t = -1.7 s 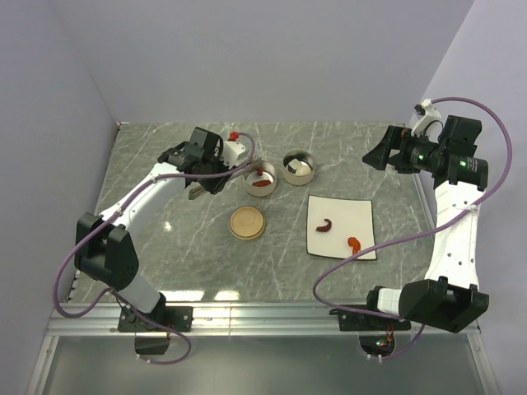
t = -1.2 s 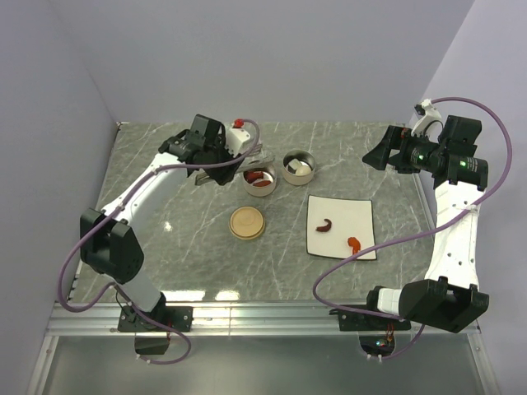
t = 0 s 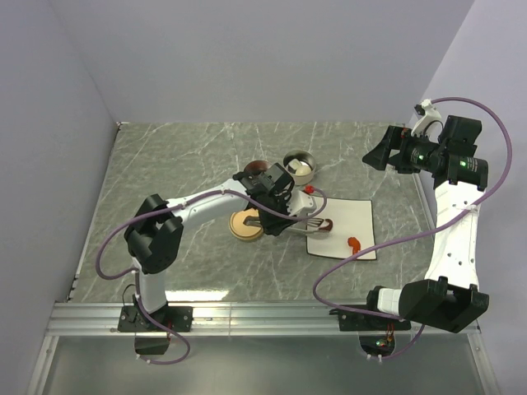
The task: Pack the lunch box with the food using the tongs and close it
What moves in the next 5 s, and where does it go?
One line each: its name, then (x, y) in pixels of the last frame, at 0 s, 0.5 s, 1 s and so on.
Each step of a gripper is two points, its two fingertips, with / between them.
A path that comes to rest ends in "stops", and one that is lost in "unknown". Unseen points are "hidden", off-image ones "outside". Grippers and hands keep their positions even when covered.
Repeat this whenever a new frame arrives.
metal tongs: (287, 223) (291, 223) (276, 209) (255, 191) (234, 173) (245, 177) (268, 192) (303, 219) (326, 238) stops
dark red curved food piece: (327, 225) (328, 225) (310, 206) (287, 182) (264, 158) (263, 169) hidden hidden (262, 179) stops
robot's left gripper: (276, 223)/(279, 235) (281, 223)/(283, 231) (281, 222)/(282, 229) (275, 208)/(277, 215) (225, 179)/(229, 184) (219, 187)/(228, 196) (260, 192)/(267, 206) (301, 229)/(306, 245) (311, 234)/(317, 252) (308, 237)/(314, 253) (303, 232)/(308, 246)

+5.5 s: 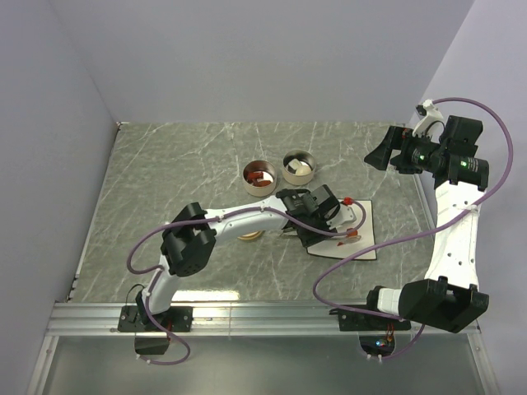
metal tongs: (324, 234) (320, 233) (317, 223) (317, 220) (319, 227) (320, 233) (322, 235) (321, 234) (315, 227) (290, 197) (259, 174)
orange toy drumstick: (349, 236) (347, 234) (345, 232) (346, 232) (347, 232) (347, 233) (348, 234) (347, 232) (341, 224) (317, 189) (285, 163)
robot's left gripper: (307, 229)/(313, 244) (308, 232)/(311, 242) (304, 219)/(308, 228) (303, 218)/(309, 233) (304, 227)/(309, 242) (306, 226)/(310, 238) (309, 230)/(312, 242) (308, 231)/(311, 240) (308, 225)/(310, 234) (292, 201)/(295, 209) (241, 173)/(247, 179)

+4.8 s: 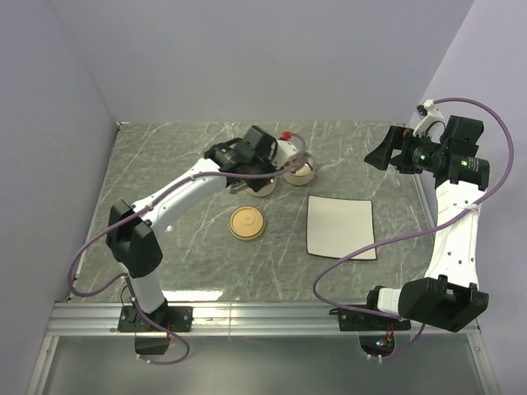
metal tongs: (268, 176) (240, 170) (240, 178) (241, 175) (266, 173) (305, 196) (334, 213) (336, 220) (334, 223) (334, 226) (333, 228)
orange toy drumstick: (296, 165) (263, 157) (260, 166) (263, 176) hidden hidden (263, 176) (263, 176) (263, 176) (263, 176) hidden
robot's left gripper: (258, 177)/(263, 184) (231, 175)/(237, 180) (231, 182)/(237, 187) (229, 179)/(238, 187) (239, 163)/(247, 172) (299, 203)/(304, 213) (323, 214)/(327, 223) (323, 221)/(328, 233) (320, 222)/(326, 239) (318, 222)/(326, 243) (319, 220)/(329, 243)

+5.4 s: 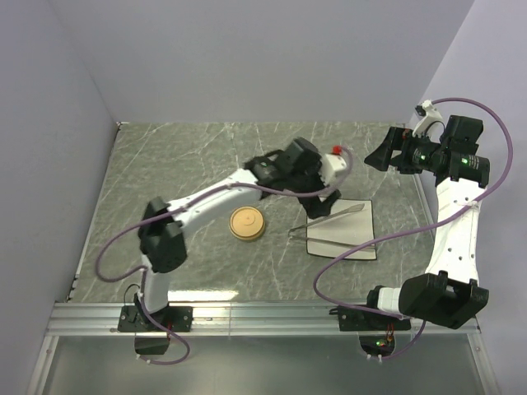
round tan lid: (247, 222) (247, 222) (247, 222) (247, 222) (245, 222) (249, 225) (256, 231) (259, 234) stops
robot's left gripper: (317, 190)/(329, 214) (239, 196)/(247, 212) (222, 205)/(230, 215) (226, 211)/(235, 217) (232, 212)/(236, 215) (234, 214)/(234, 214) (251, 219)/(251, 219) (256, 226)/(256, 226) stops
robot's right gripper: (366, 159)/(390, 161) (353, 169)/(376, 164) (326, 184)/(347, 177) (323, 184)/(344, 177) (323, 184)/(343, 177) (320, 183)/(340, 174) (323, 202)/(335, 175) (284, 256)/(280, 239) (271, 249)/(270, 237) (269, 243)/(268, 235) (266, 234)/(266, 234)

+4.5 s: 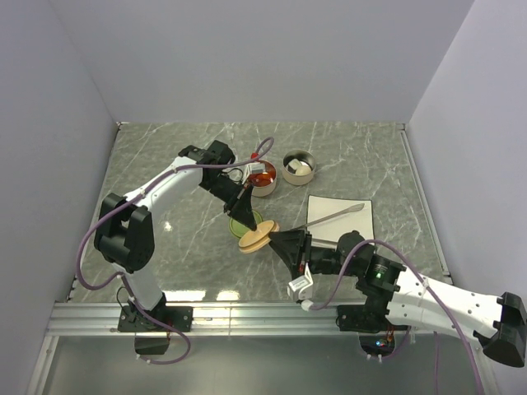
round tan lid: (259, 236) (258, 235) (256, 222) (257, 201) (258, 180) (257, 176) (258, 175) (260, 173) stops
robot's left gripper: (256, 228)/(256, 228) (256, 228)/(256, 228) (225, 177)/(233, 182) (206, 153)/(221, 159) (226, 167)/(236, 169) (236, 169)/(244, 171) (239, 172)/(244, 173) (244, 168)/(244, 168) stops
robot's right gripper: (269, 243)/(268, 235) (266, 233)/(266, 233) (271, 197)/(271, 197) (272, 156)/(272, 156) (273, 171)/(273, 171) (273, 167)/(273, 167) (273, 167)/(273, 167) (274, 166)/(277, 166) (276, 164)/(288, 164) (278, 162)/(291, 161) (278, 161)/(286, 160)

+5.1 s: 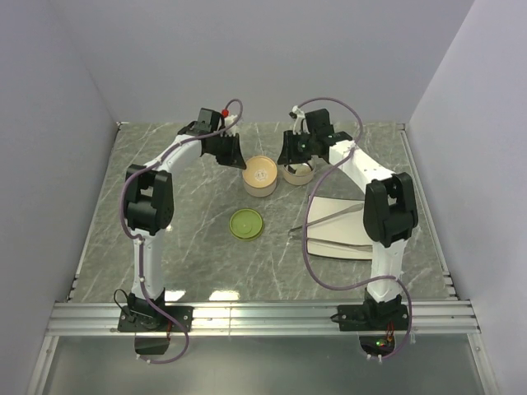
round tan lid: (259, 171) (259, 172) (259, 173) (259, 173) (259, 174) (259, 174) (255, 171) (247, 169) (241, 172) stops
round beige lunch container: (259, 179) (259, 179) (259, 179) (259, 179) (259, 179) (259, 179) (255, 177) (247, 175) (241, 178) stops
robot's left gripper: (246, 167)/(246, 167) (241, 168)/(250, 169) (250, 148)/(262, 155) (253, 167)/(265, 175) (252, 168)/(264, 177) (251, 168)/(263, 178) (247, 167)/(258, 176) (238, 165)/(250, 174) (228, 165)/(241, 174) (225, 165)/(238, 176) (230, 164)/(242, 174)
robot's right gripper: (278, 163)/(284, 162) (275, 166)/(279, 165) (286, 144)/(295, 144) (315, 141)/(324, 143) (316, 142)/(325, 144) (318, 142)/(328, 144) (318, 143)/(328, 145) (318, 146)/(328, 147) (317, 150)/(327, 151) stops

